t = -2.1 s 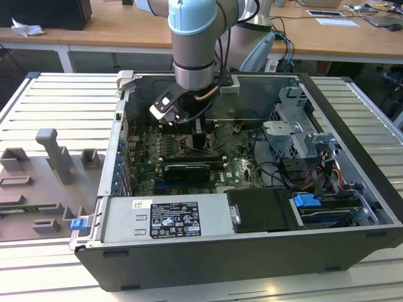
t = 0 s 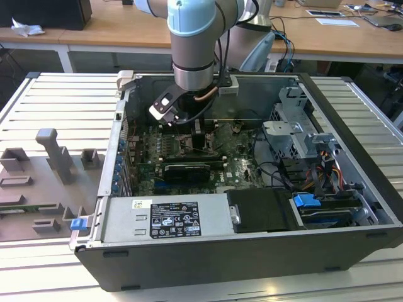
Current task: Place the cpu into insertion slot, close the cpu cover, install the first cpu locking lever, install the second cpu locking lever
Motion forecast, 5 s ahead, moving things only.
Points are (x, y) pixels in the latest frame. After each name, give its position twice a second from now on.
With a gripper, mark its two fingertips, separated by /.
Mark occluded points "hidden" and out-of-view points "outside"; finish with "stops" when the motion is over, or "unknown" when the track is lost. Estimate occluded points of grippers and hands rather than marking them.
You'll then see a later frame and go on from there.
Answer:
gripper: (198, 153)/(196, 138) (198, 150)/(196, 135) (198, 147)/(197, 136) (198, 142)/(197, 141) (197, 141)/(197, 141) (198, 141)/(197, 141) (198, 141)/(198, 140) (202, 140)/(202, 140) (202, 139)/(202, 139) (203, 137)/(203, 137) (203, 134)/(203, 134)

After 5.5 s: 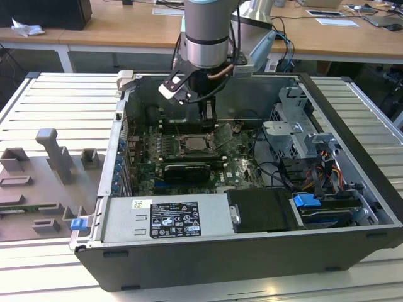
gripper: (206, 132)/(206, 132) (207, 126)/(207, 126) (213, 126)/(213, 126) (216, 127)/(216, 127) (217, 127)/(217, 127) (218, 128)/(218, 127) (220, 128)/(220, 128) (224, 128)/(224, 128) (230, 129)/(230, 128) (236, 128)/(236, 128) (240, 129)/(239, 129)

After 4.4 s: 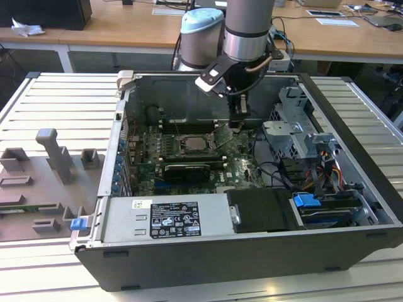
metal CPU socket cover: (222, 136) (222, 136) (222, 136) (222, 136) (221, 135) (221, 135) (220, 135) (218, 134) (216, 133) (212, 133) (206, 134)
gripper: (235, 128)/(235, 128) (239, 129)/(239, 129) (239, 131)/(239, 131) (236, 131)/(236, 131) (234, 131)/(234, 131) (233, 131)/(233, 131) (232, 131)/(232, 131) (231, 131)/(230, 131) (228, 131)/(228, 131) (222, 132)/(222, 131) (218, 132)/(218, 132)

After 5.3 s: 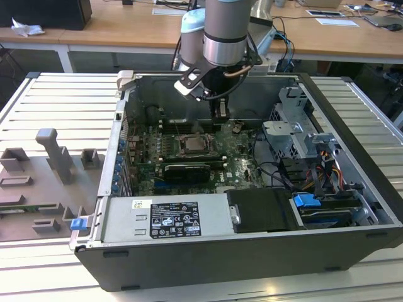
metal CPU socket cover: (202, 135) (201, 137) (199, 139) (198, 142) stops
gripper: (215, 132)/(215, 132) (211, 133)/(211, 133) (209, 133)/(208, 133) (205, 134)/(205, 134) (203, 134)/(203, 134) (200, 134)/(200, 134) (199, 135)/(199, 134) (197, 135)/(197, 134) (197, 134)/(197, 134) (197, 130)/(197, 130) (198, 122)/(198, 122)

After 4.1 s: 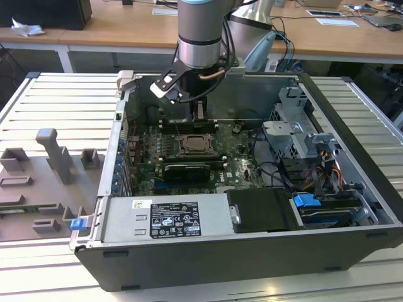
gripper: (197, 134)/(197, 134) (197, 129)/(197, 128) (198, 122)/(198, 122) stops

